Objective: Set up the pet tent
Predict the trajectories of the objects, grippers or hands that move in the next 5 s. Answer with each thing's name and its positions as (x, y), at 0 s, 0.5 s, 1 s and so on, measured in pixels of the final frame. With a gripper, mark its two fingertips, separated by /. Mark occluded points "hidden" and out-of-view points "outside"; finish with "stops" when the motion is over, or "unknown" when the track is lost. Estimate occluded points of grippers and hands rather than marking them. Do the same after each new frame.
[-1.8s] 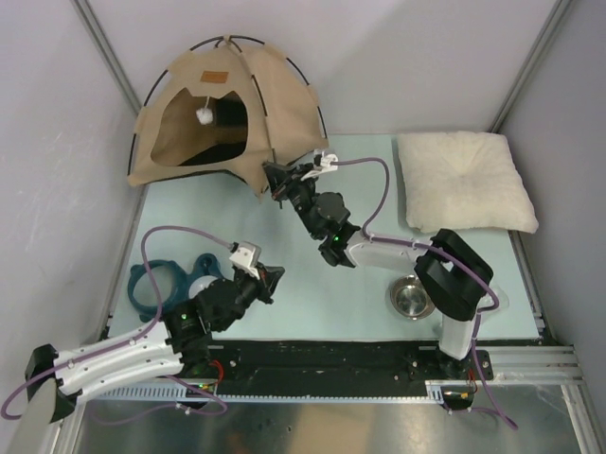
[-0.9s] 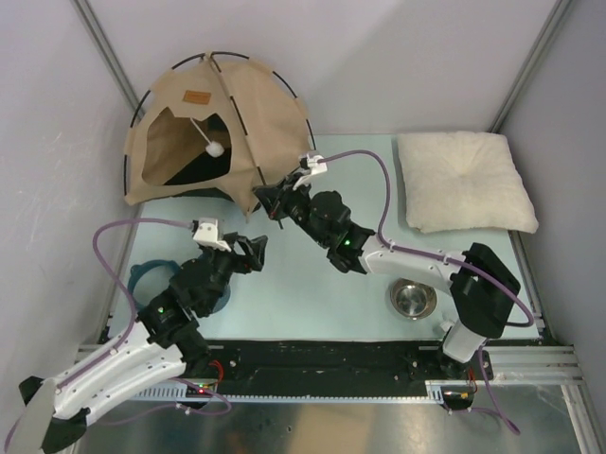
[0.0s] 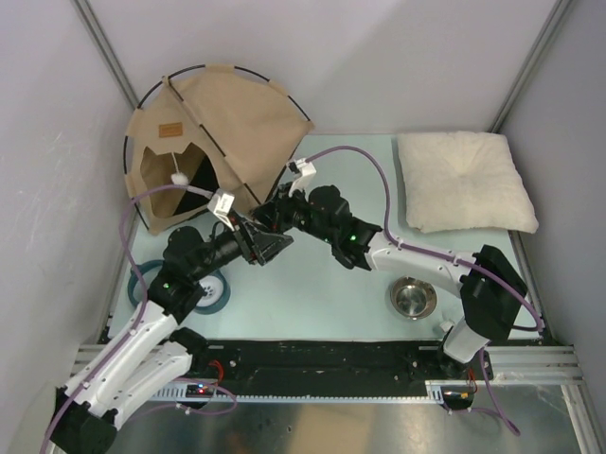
robot's left gripper: (280, 230)/(291, 237) (284, 234)/(288, 236) (286, 234)/(292, 237) (282, 230)/(289, 235) (284, 229)/(293, 237) (246, 231)/(262, 234) (230, 206)/(248, 204) (248, 201)/(248, 201) stops
robot's right gripper: (252, 210)/(252, 210) (251, 213)/(251, 213) (251, 216)/(251, 216) (252, 217)/(252, 217) (251, 217)/(251, 217) (257, 227)/(257, 227) (257, 231)/(257, 231) (255, 241)/(255, 241) (247, 253)/(265, 240) (263, 269)/(273, 261) (260, 272)/(268, 266)

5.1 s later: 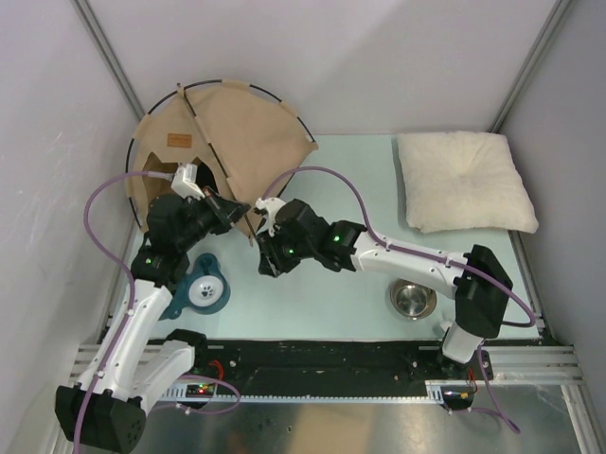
tan fabric pet tent: (219, 156) (219, 156) (219, 156) (222, 152) (221, 146) (220, 145) (218, 144) stops
robot's left gripper: (247, 205)/(247, 205) (247, 205)/(247, 205) (242, 208)/(252, 205) (230, 212)/(251, 208) (225, 237)/(243, 234) (238, 241)/(258, 244) (224, 227)/(245, 230) (230, 224)/(243, 227) (234, 225)/(238, 226) (241, 225)/(241, 225) (239, 232)/(239, 232)
robot's right gripper: (260, 271)/(267, 265) (259, 260)/(260, 259) (258, 259)/(258, 259) (264, 253)/(264, 253) (264, 244)/(264, 244) (256, 240)/(256, 240) (254, 243)/(254, 243) (253, 241)/(253, 241) (254, 240)/(254, 240) (253, 240)/(253, 240) (242, 227)/(242, 227)

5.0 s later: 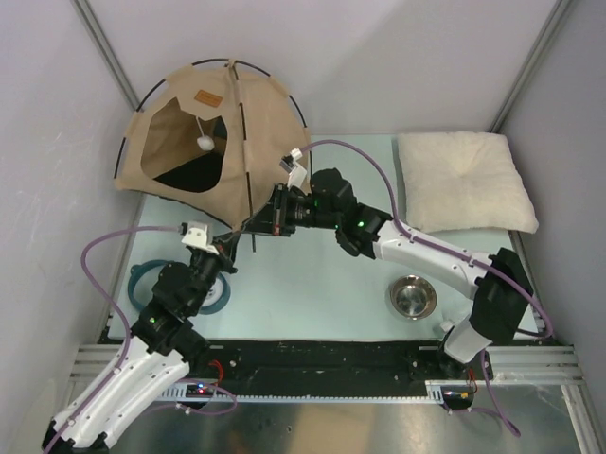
tan fabric pet tent: (215, 142) (215, 141) (214, 139) (215, 137) (215, 136) (215, 135) (215, 134) (215, 133) (215, 133) (215, 132) (221, 107)
robot's left gripper: (239, 232)/(239, 232) (241, 238)/(241, 238) (241, 239)/(241, 239) (240, 240)/(240, 240) (240, 241)/(240, 241) (238, 241)/(238, 241) (238, 241)/(238, 241) (238, 240)/(238, 240) (237, 240)/(237, 240) (237, 240)/(237, 240) (246, 254)/(246, 254)
robot's right gripper: (243, 227)/(243, 227) (229, 221)/(229, 221) (226, 216)/(226, 216) (225, 211)/(225, 211) (227, 210)/(227, 210) (224, 207)/(224, 207) (225, 207)/(225, 207) (225, 205)/(225, 205) (226, 204)/(226, 204) (226, 203)/(226, 203) (253, 155)/(253, 155)

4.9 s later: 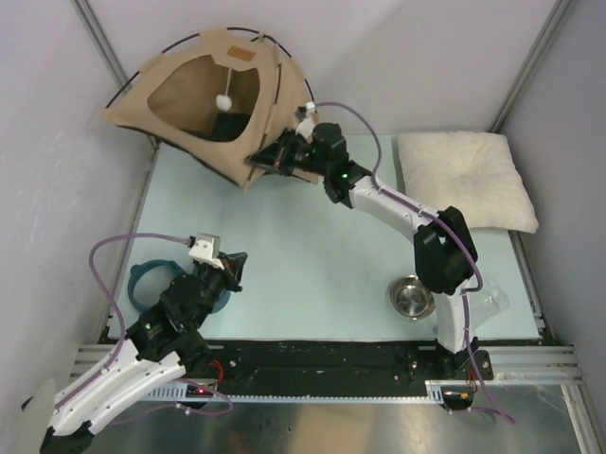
tan fabric pet tent: (222, 107) (217, 109) (214, 125) (217, 146) (239, 166) (262, 177) (270, 182) (271, 184) (271, 184) (268, 166) (263, 180)
robot's left gripper: (245, 253)/(245, 253) (240, 254)/(245, 255) (222, 242)/(255, 246) (204, 232)/(239, 235) (168, 225)/(205, 222) (173, 226)/(211, 222) (180, 225)/(218, 222) (172, 215)/(210, 208) (198, 203)/(221, 200) (221, 175)/(221, 175) (221, 195)/(246, 197)
robot's right gripper: (247, 161)/(247, 161) (248, 162)/(248, 162) (243, 175)/(243, 175) (261, 211)/(261, 211) (298, 228)/(298, 228) (341, 228)/(341, 228) (344, 242)/(360, 237) (343, 232)/(369, 224) (369, 224)/(393, 221) (382, 219)/(405, 220) (402, 200)/(430, 208)

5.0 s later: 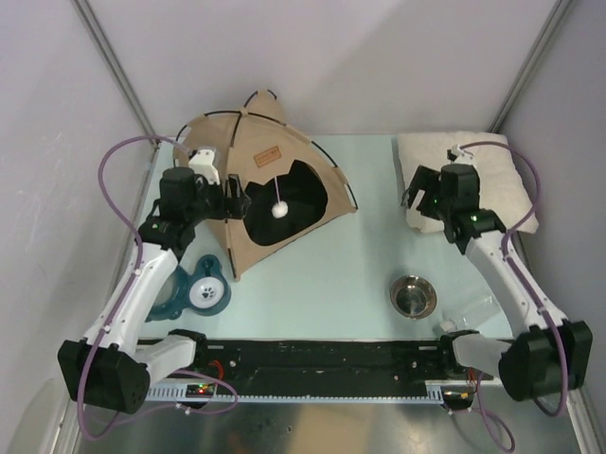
fluffy cream cushion: (463, 182) (463, 182) (463, 182) (463, 180) (441, 164) (413, 161) (406, 193) (395, 237) (347, 236) (304, 231) (299, 240)
robot's left gripper: (219, 196)/(248, 199) (196, 180)/(231, 182) (188, 178)/(224, 177) (190, 178)/(226, 178) (189, 178)/(225, 178) (198, 183)/(231, 185) (223, 194)/(230, 194) (227, 195)/(227, 195) (227, 195)/(227, 195) stops
robot's right gripper: (405, 195)/(434, 205) (424, 133)/(455, 138) (413, 171)/(441, 171) (425, 174)/(425, 174) (425, 148)/(425, 148) (414, 134)/(414, 134) (402, 167)/(402, 167) (386, 210)/(386, 210) (320, 217)/(320, 217) (286, 211)/(286, 211) (271, 214)/(271, 214)

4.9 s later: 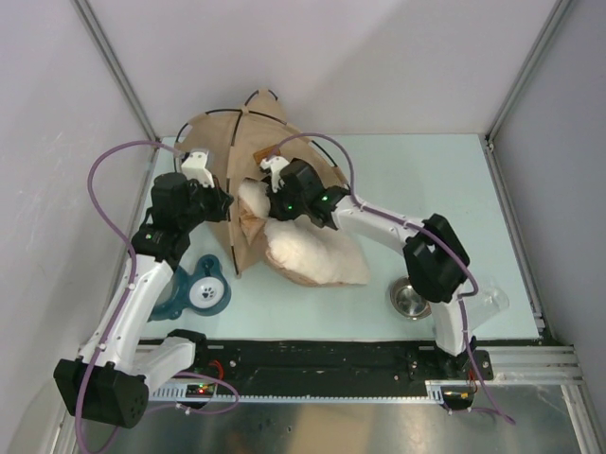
fluffy cream cushion: (298, 239) (301, 244) (296, 244) (295, 241) (287, 232) (283, 219) (284, 216) (287, 213) (280, 201) (278, 197) (277, 193)
robot's right gripper: (274, 214)/(274, 214) (266, 212)/(283, 202) (302, 225)/(332, 212) (325, 252)/(348, 249) (314, 232)/(314, 232) (305, 186)/(305, 186) (285, 185)/(315, 175) (297, 250)/(325, 241) (275, 219)/(285, 218) (253, 192)/(261, 192) (260, 212)/(271, 213)

